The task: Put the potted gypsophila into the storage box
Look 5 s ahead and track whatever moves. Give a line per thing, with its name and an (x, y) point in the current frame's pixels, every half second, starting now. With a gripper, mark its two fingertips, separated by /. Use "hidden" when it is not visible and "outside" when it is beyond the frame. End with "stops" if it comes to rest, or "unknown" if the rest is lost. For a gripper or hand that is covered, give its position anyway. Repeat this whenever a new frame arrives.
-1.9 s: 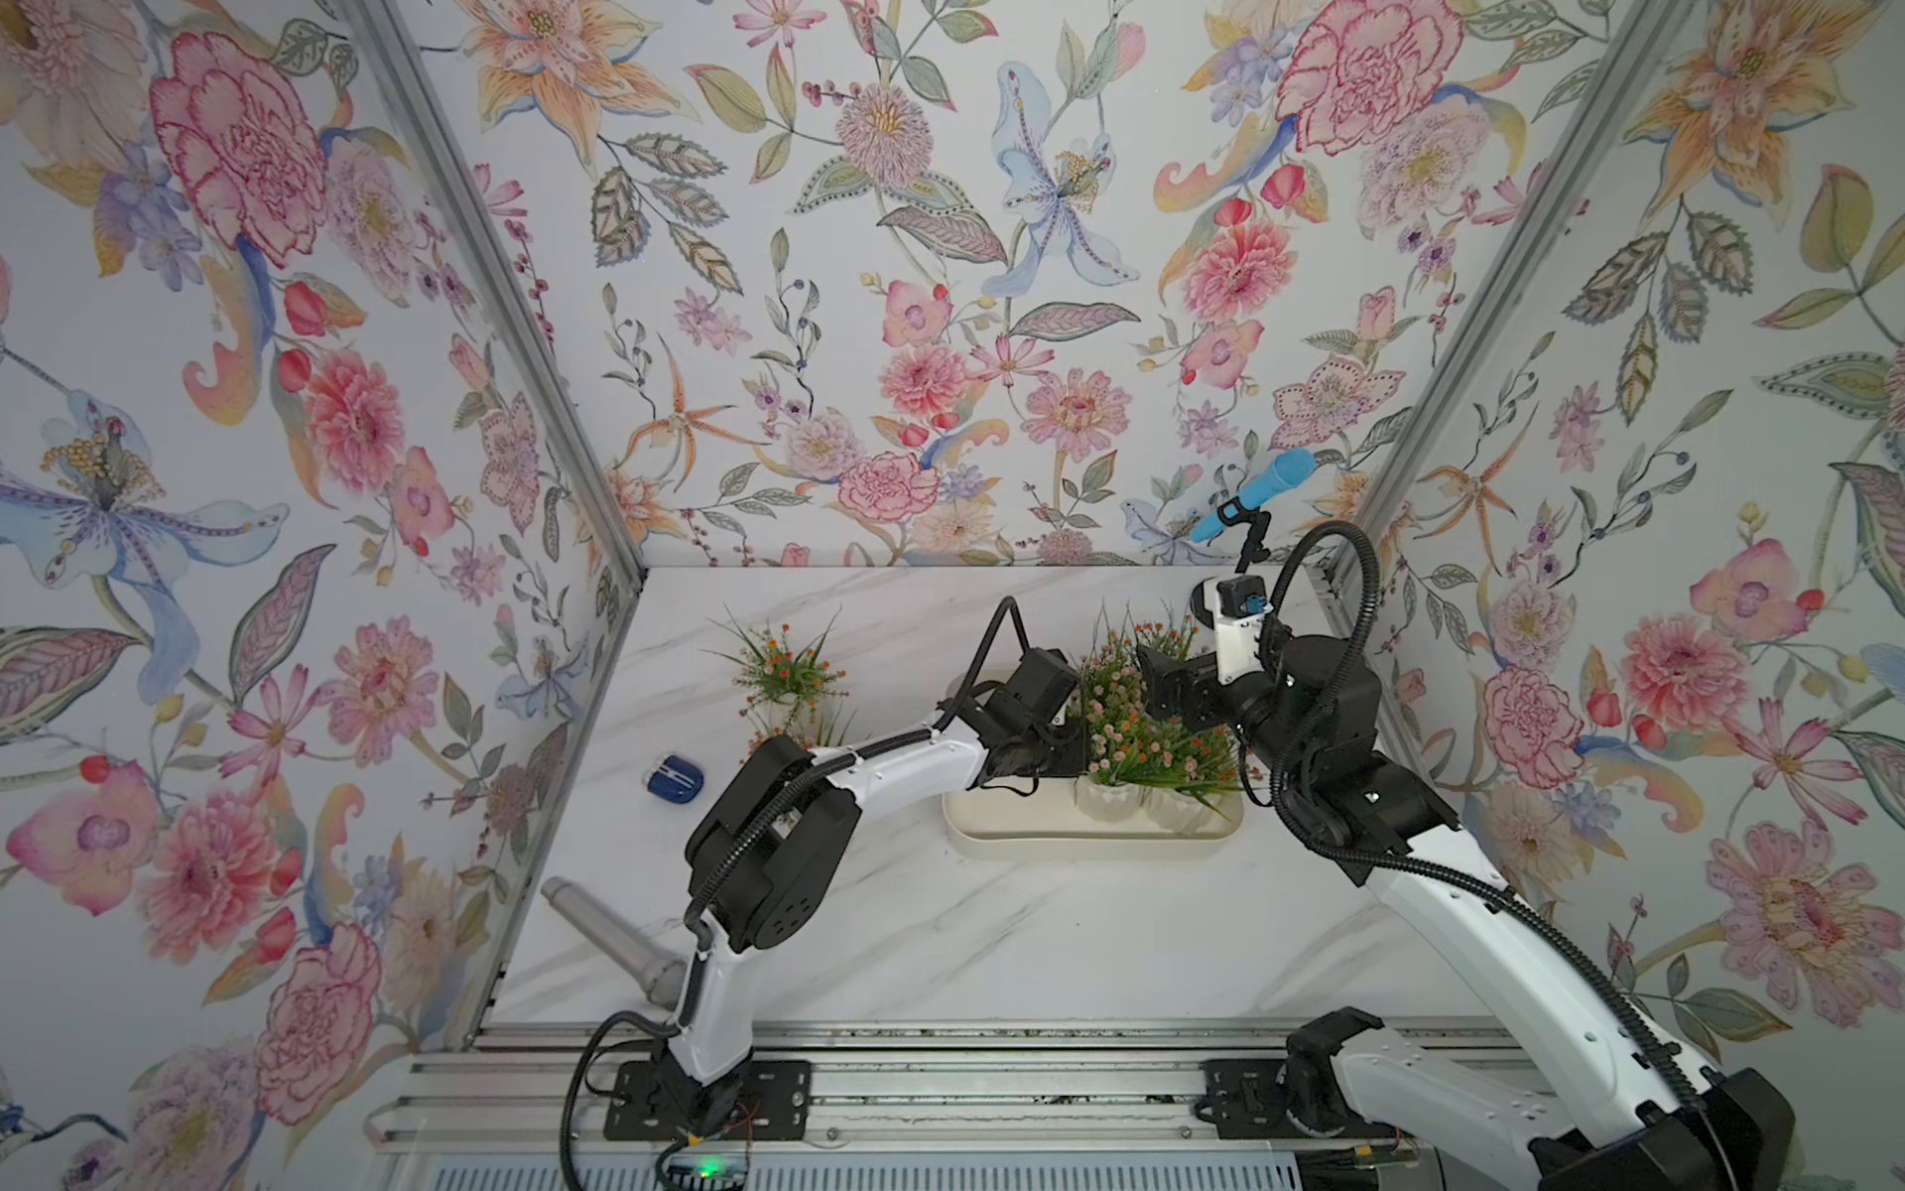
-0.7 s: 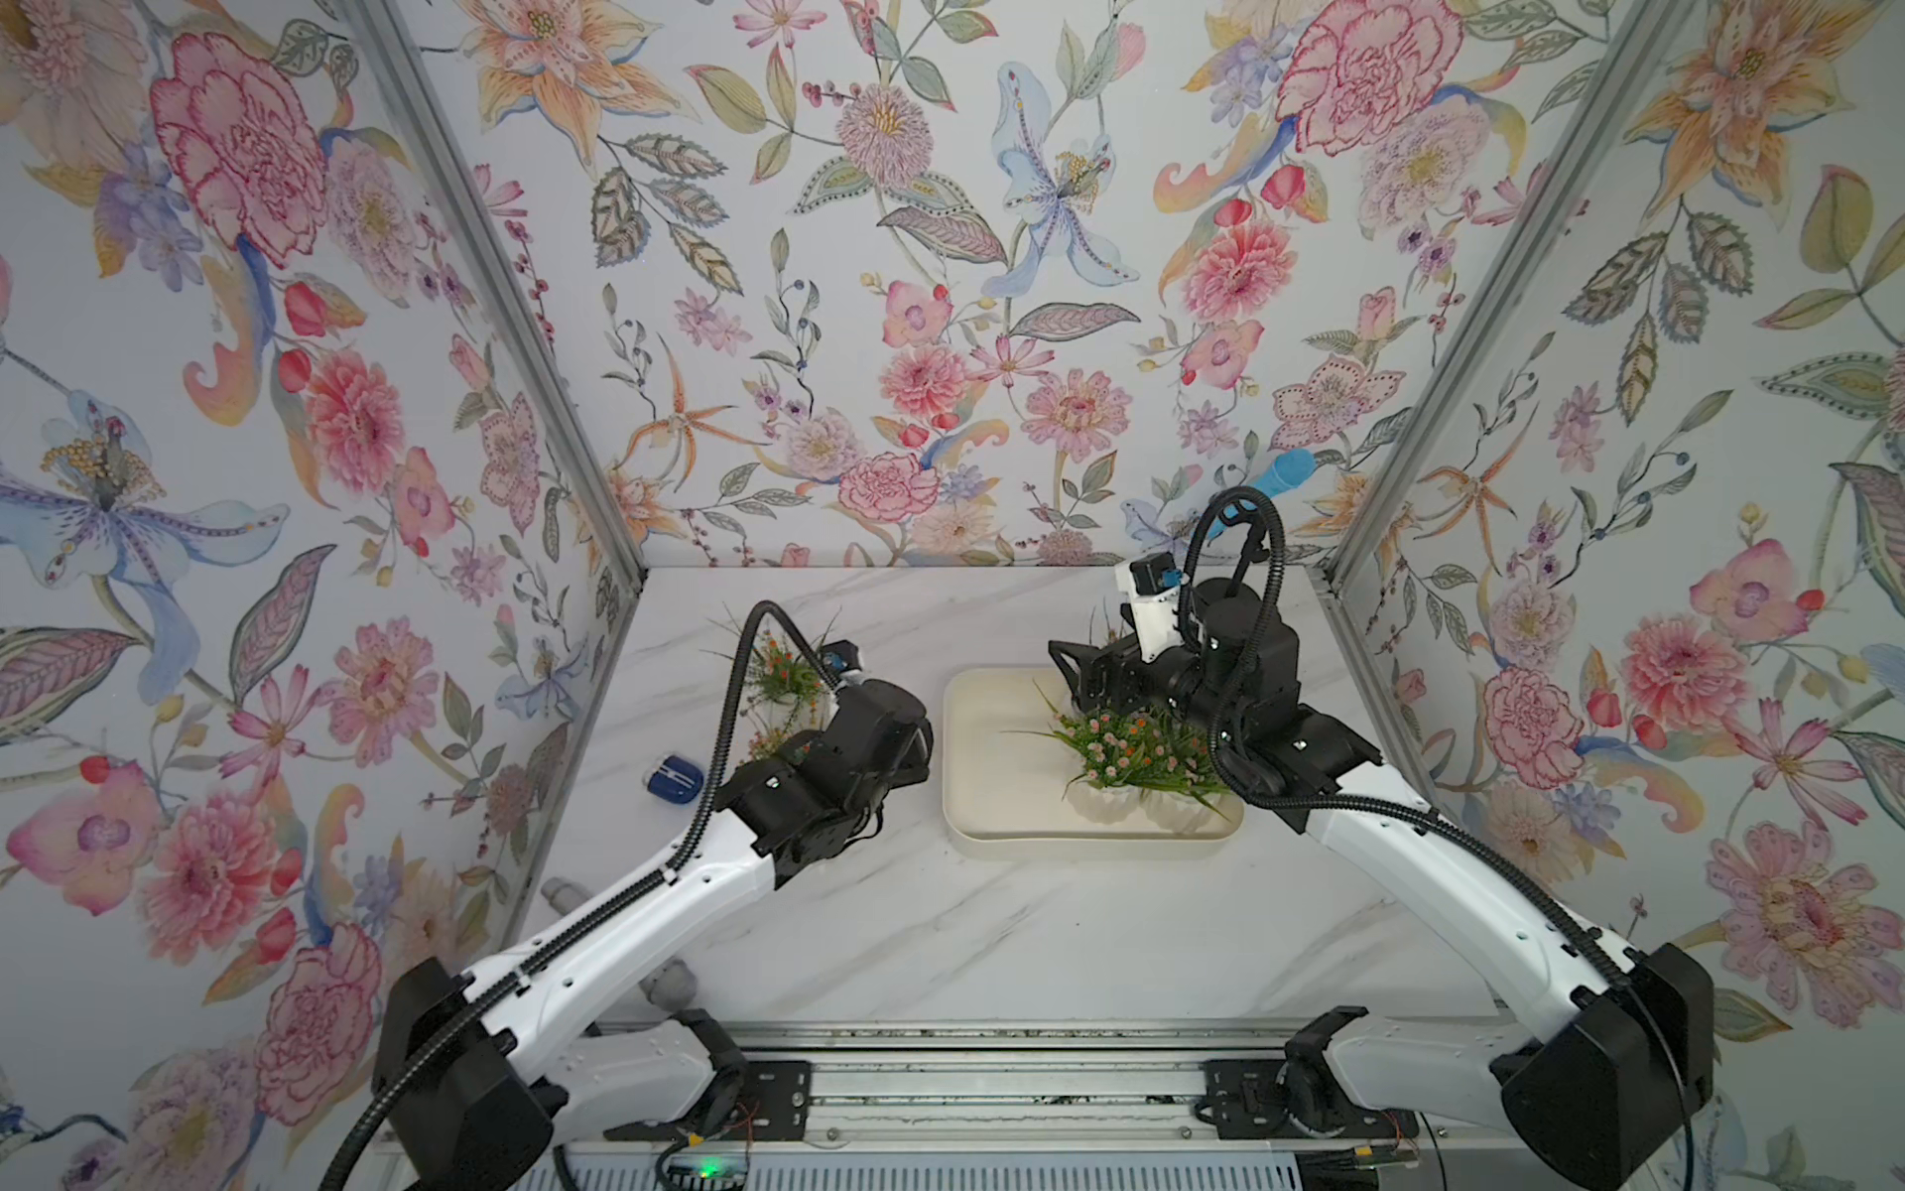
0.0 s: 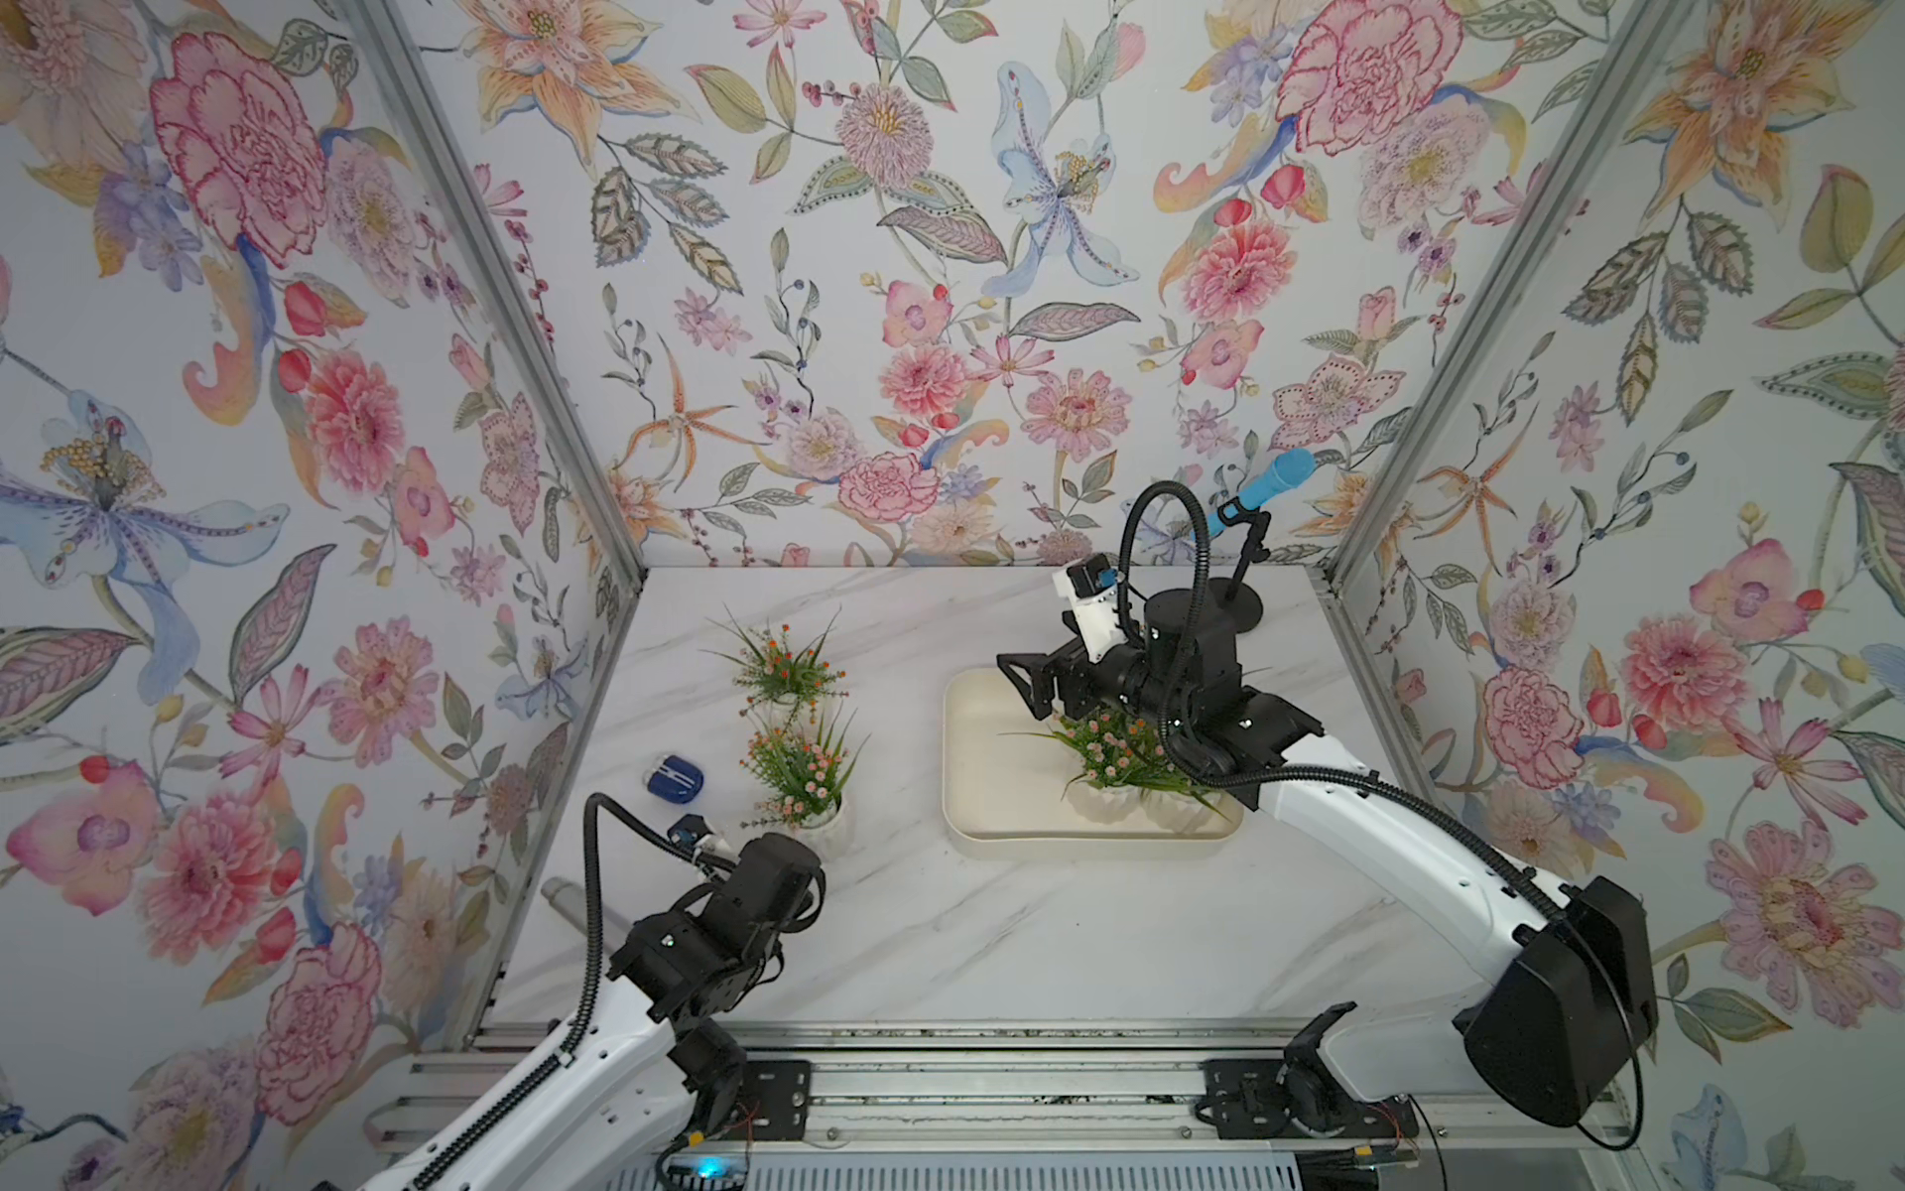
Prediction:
robot's left gripper: (769, 890)/(788, 868) (785, 874)/(800, 851) (797, 818)/(815, 797) (789, 816)/(808, 793) (775, 848)/(797, 822) (777, 863)/(798, 839) (760, 849)/(782, 823) (761, 813)/(784, 788) (772, 807)/(794, 784) (785, 799)/(801, 783) (792, 796)/(803, 785)

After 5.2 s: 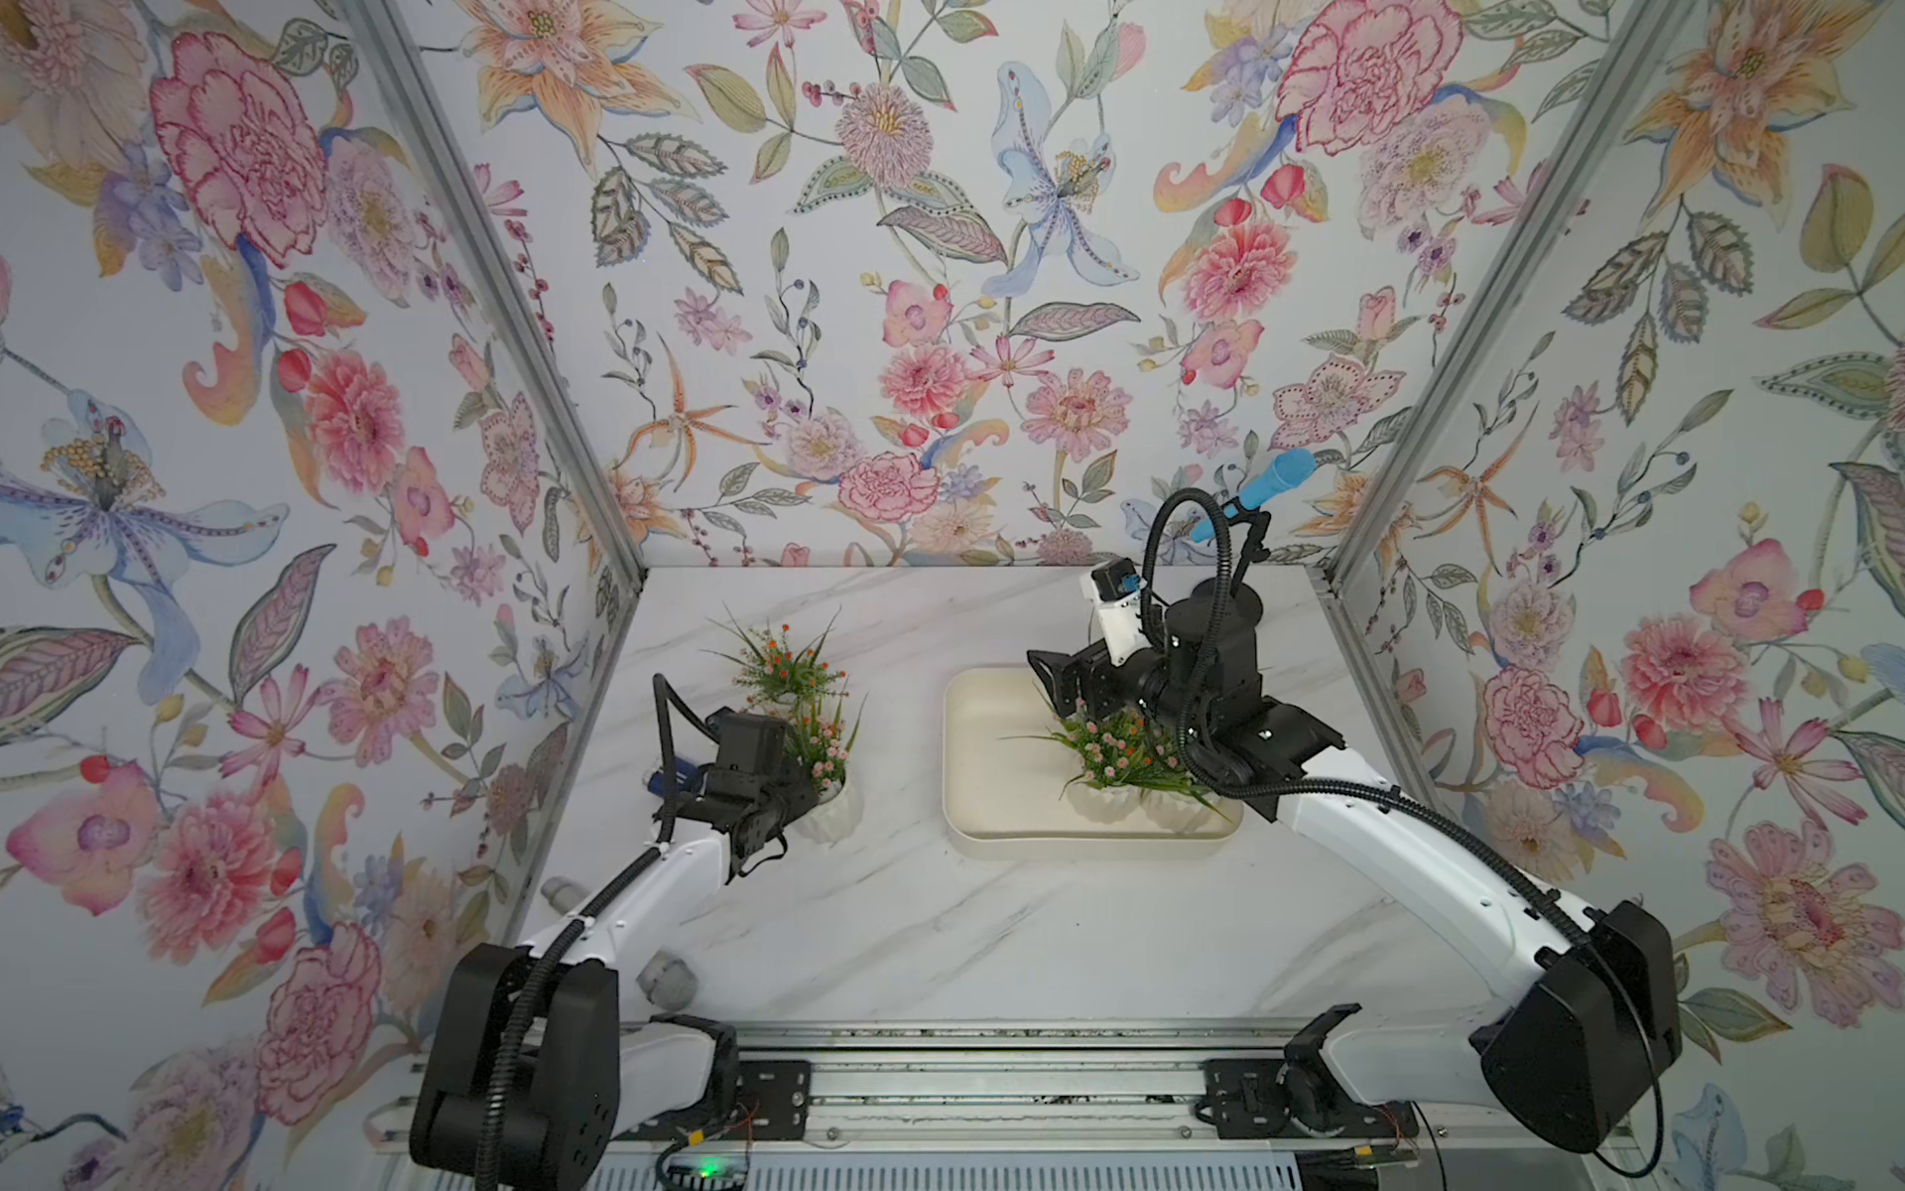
potted gypsophila with pink flowers: (816, 765) (821, 754) (839, 709) (889, 673) (956, 658) (1000, 660) (1009, 688) stops
robot's left gripper: (790, 794)/(801, 784) (797, 780)/(803, 775) (817, 735)/(822, 731) (867, 646)/(872, 643) (949, 637)/(955, 635) (985, 672)/(990, 671) (988, 695)/(994, 693) (991, 686)/(1003, 683) (977, 656)/(996, 652) (839, 635)/(860, 624) (714, 693)/(733, 678)
robot's right gripper: (1030, 654)/(1097, 617) (1036, 650)/(1104, 614) (1047, 644)/(1115, 610) (1065, 636)/(1136, 606) (1081, 629)/(1153, 601) (1065, 649)/(1130, 617) (1069, 646)/(1136, 614) (1073, 645)/(1141, 615) (1054, 635)/(1122, 606) (965, 600)/(1030, 567) (829, 610)/(897, 566)

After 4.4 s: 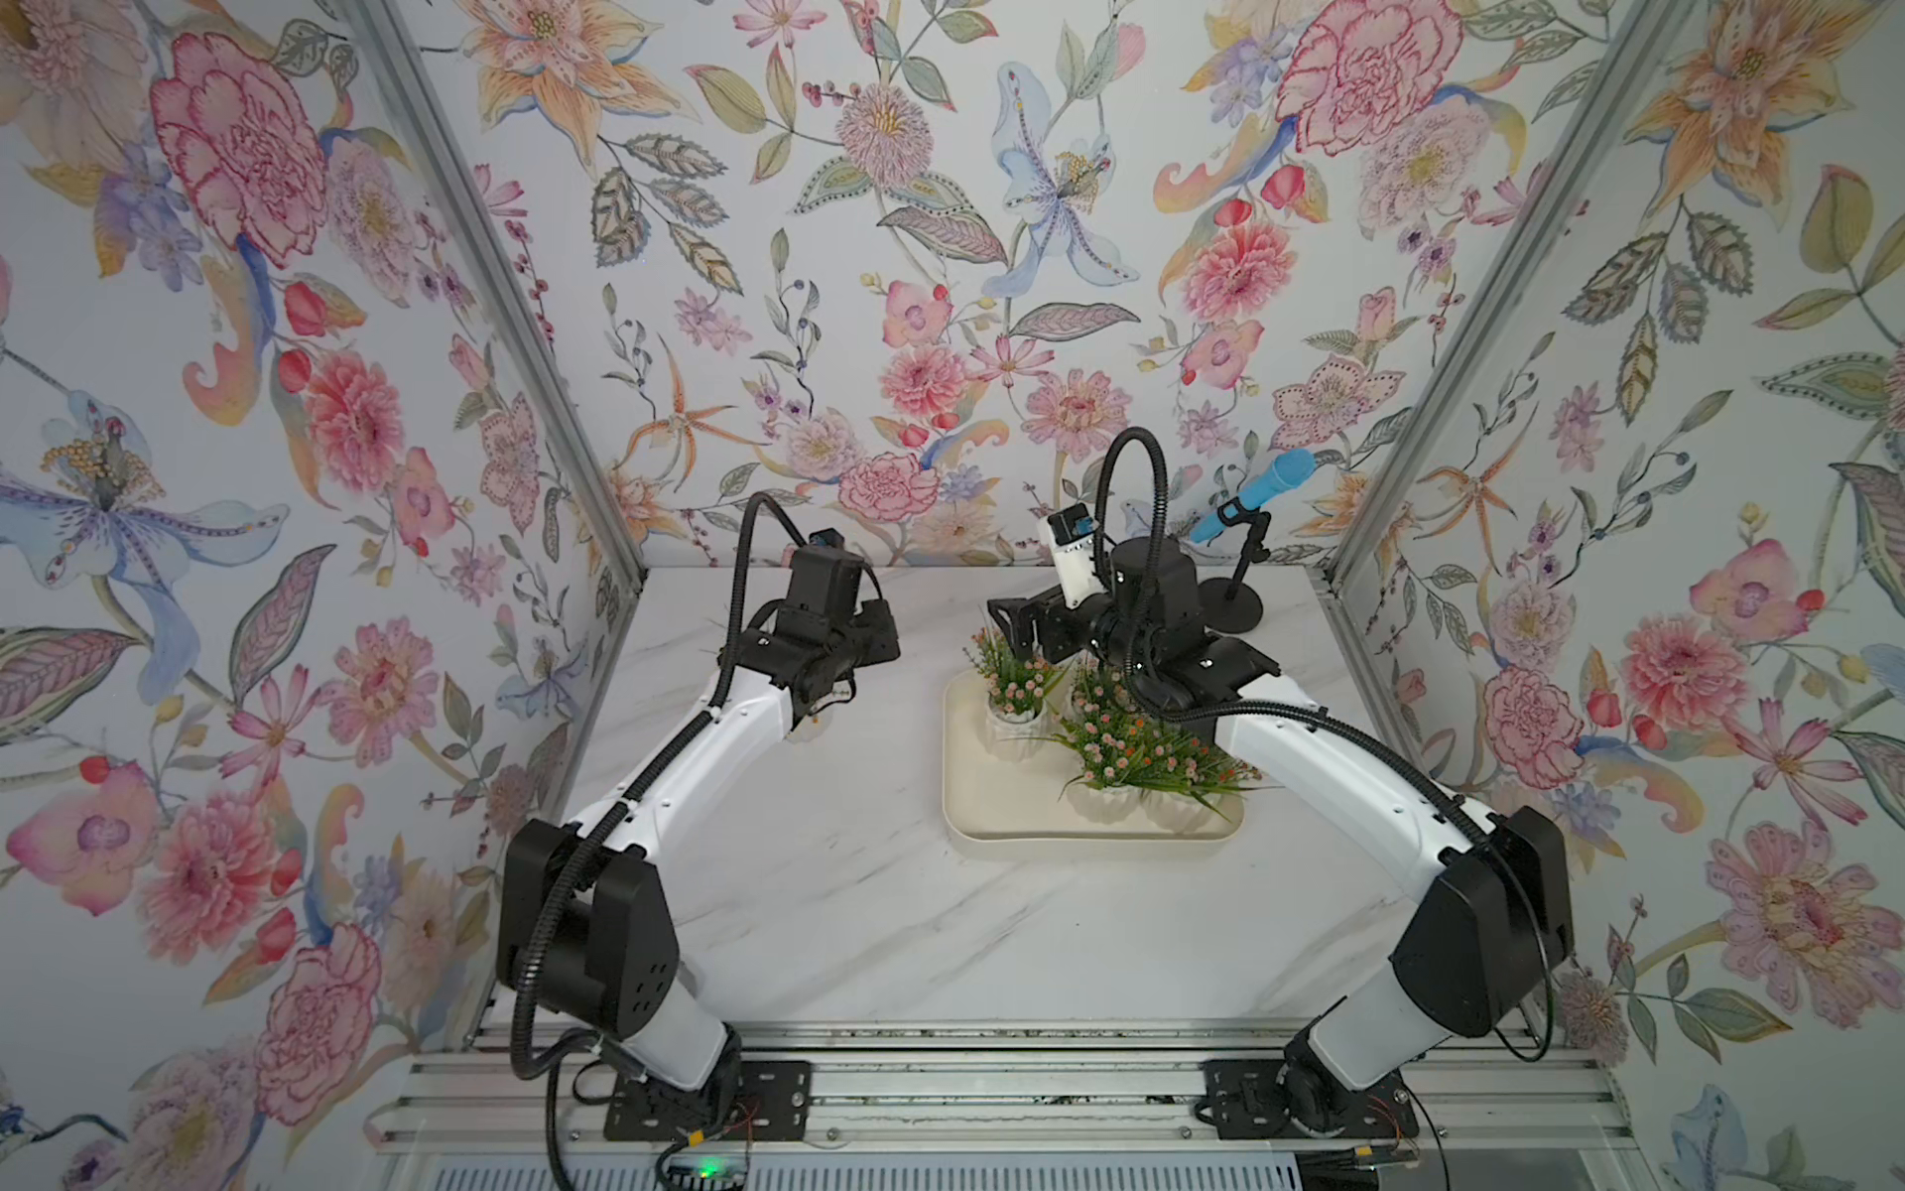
potted gypsophila with orange-red flowers: (786, 682) (786, 682) (786, 682) (786, 682) (786, 682) (787, 682) (790, 683) (793, 686) (796, 689) (831, 695) (912, 705)
robot's left gripper: (873, 626)/(895, 617) (732, 676)/(752, 662) (707, 726)/(724, 710) (714, 737)/(732, 719) (736, 705)/(753, 688) (755, 687)/(775, 673) (762, 698)/(781, 686) (768, 690)/(781, 684) (768, 685)/(774, 682) (770, 667)/(776, 664) (879, 663)/(885, 661)
robot's right gripper: (989, 605)/(1055, 573) (856, 598)/(923, 559) (764, 663)/(826, 601) (768, 647)/(833, 586) (776, 646)/(841, 587) (811, 631)/(877, 580) (813, 632)/(878, 581) (819, 632)/(884, 581) (847, 644)/(911, 595) (928, 596)/(1002, 557) (1075, 584)/(1159, 567)

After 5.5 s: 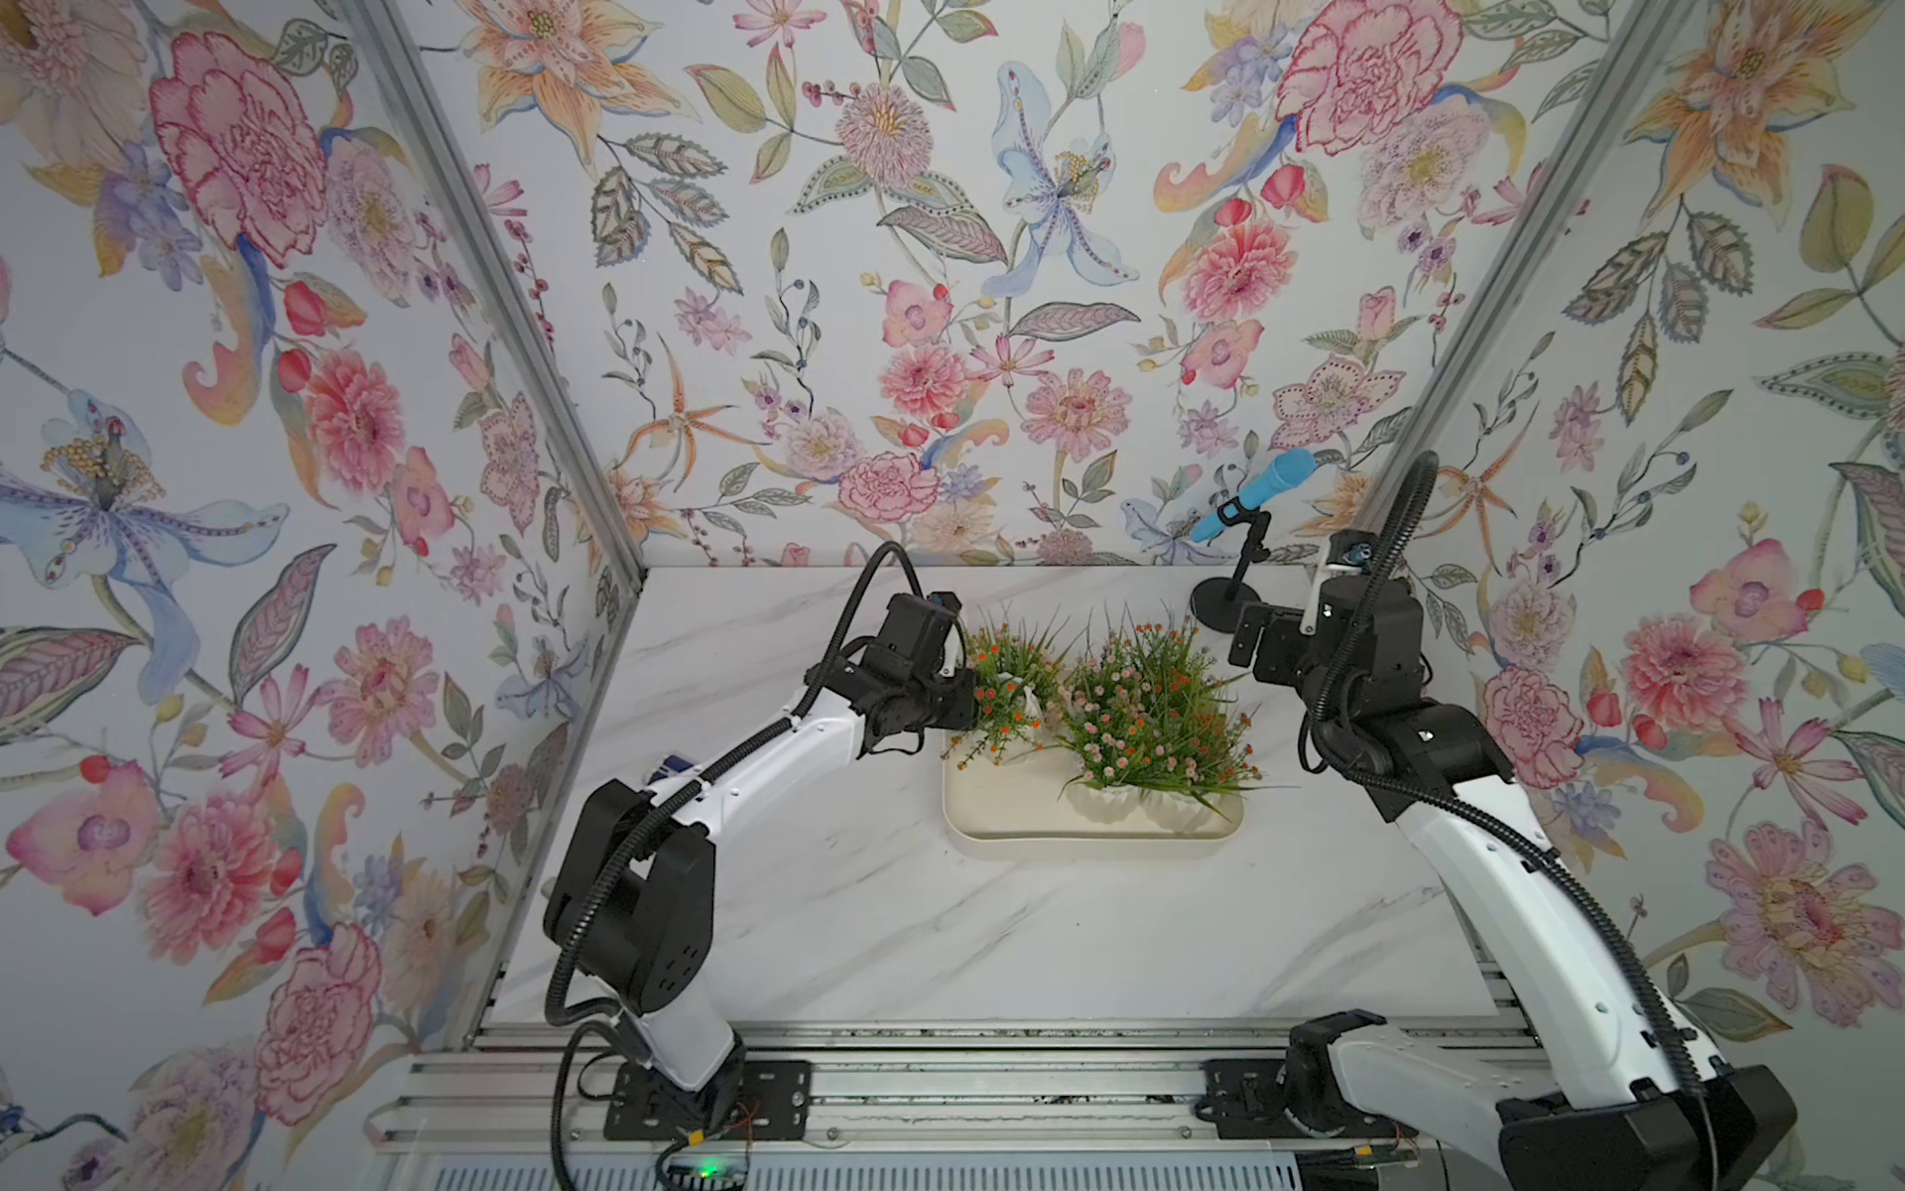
potted gypsophila with orange-red flowers: (994, 715) (1006, 741) (991, 768) (1002, 778) stops
robot's left gripper: (976, 698)/(982, 697) (978, 719)/(985, 719) (952, 739)/(958, 739) (975, 758)/(982, 758) (984, 764)/(992, 764) (977, 711)/(1010, 712) (917, 618)/(969, 615) (762, 618)/(838, 604) (655, 709)/(735, 687) (646, 741)/(723, 717) (672, 744)/(748, 730)
robot's right gripper: (1247, 609)/(1342, 622) (1267, 621)/(1359, 639) (1243, 630)/(1329, 644) (1238, 626)/(1323, 640) (1229, 647)/(1312, 662) (1229, 647)/(1310, 665) (1241, 663)/(1321, 691) (1282, 695)/(1363, 734) (1288, 704)/(1368, 748) (1291, 708)/(1369, 756) (1312, 710)/(1390, 765)

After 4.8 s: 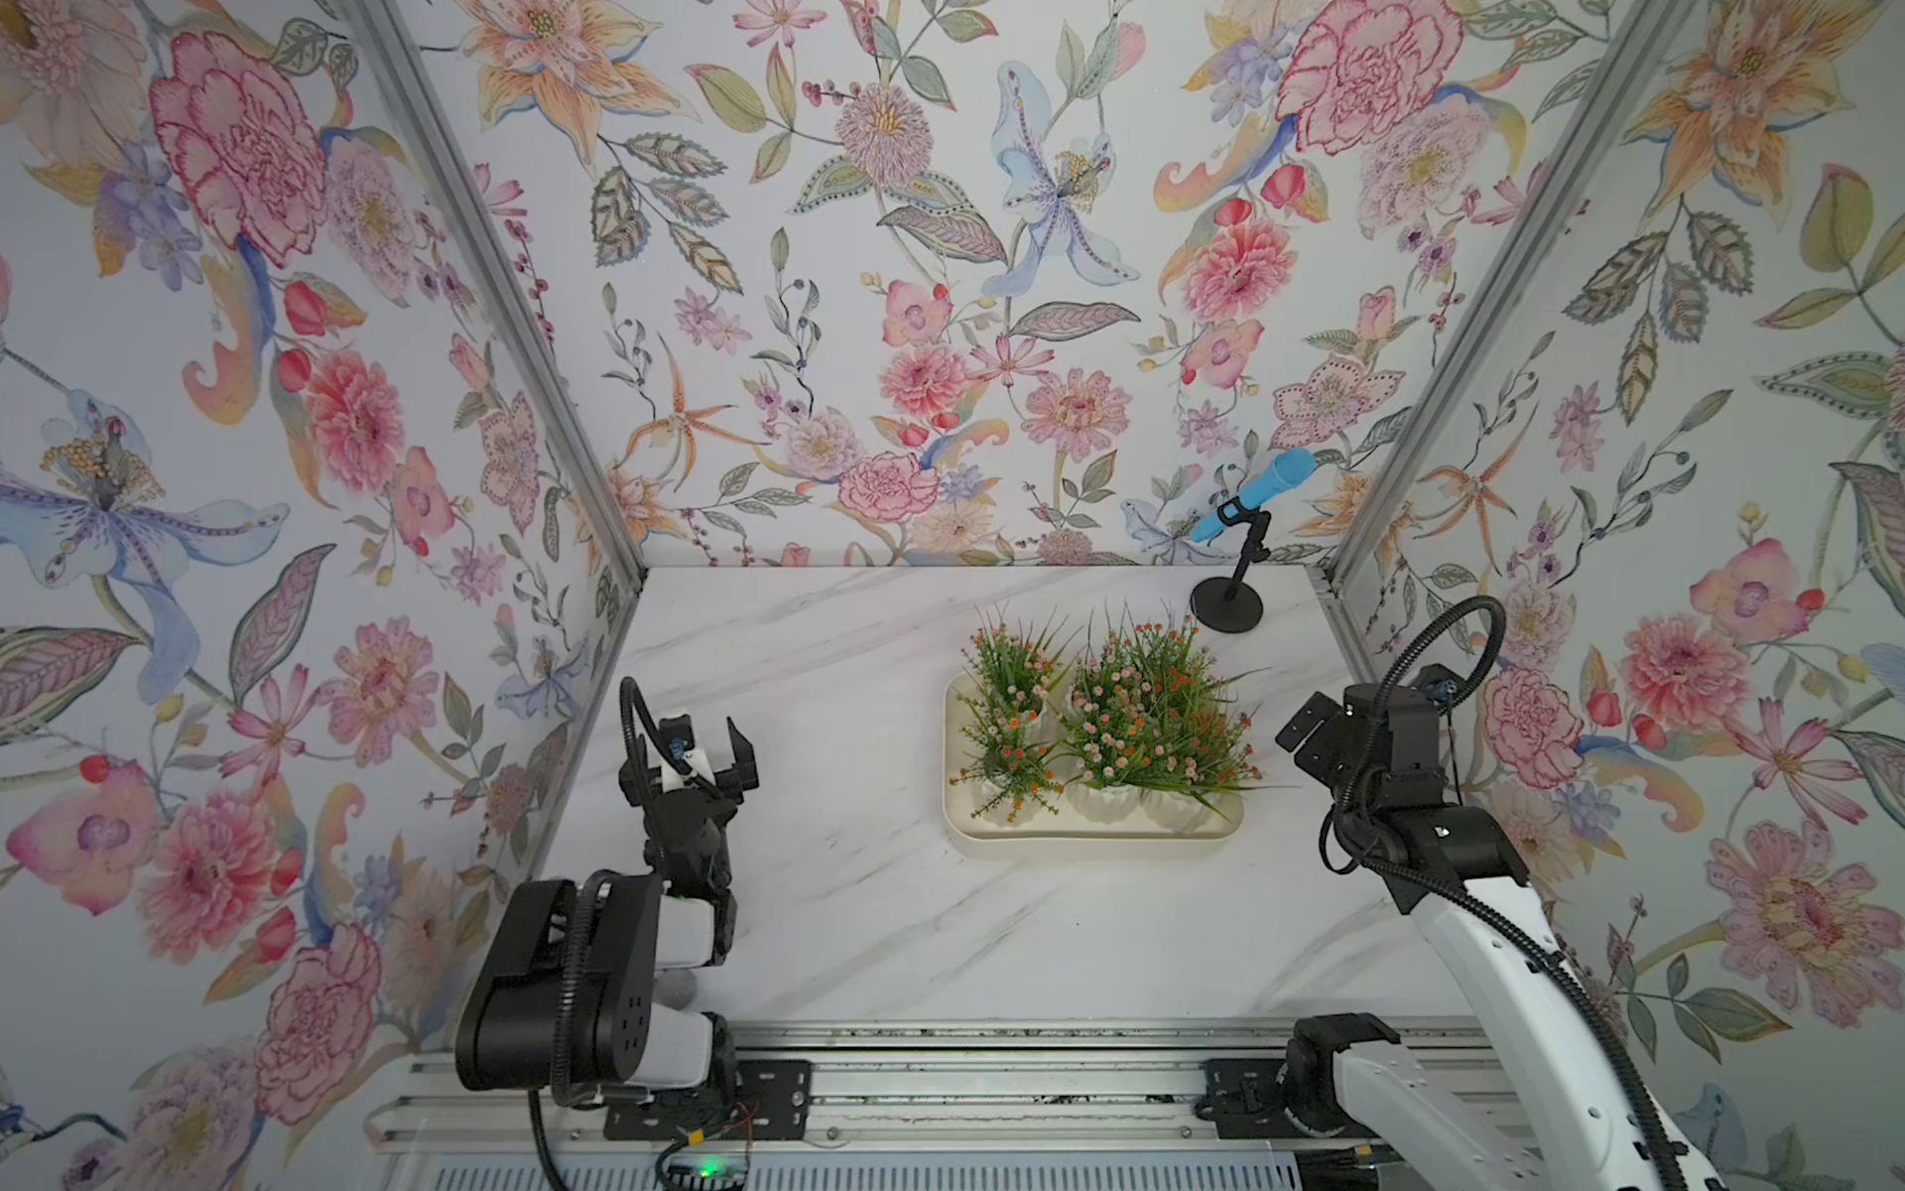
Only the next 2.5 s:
robot's right gripper: (1310, 710)/(1389, 764) (1314, 712)/(1395, 764) (1269, 759)/(1352, 786) (1237, 720)/(1316, 735) stops

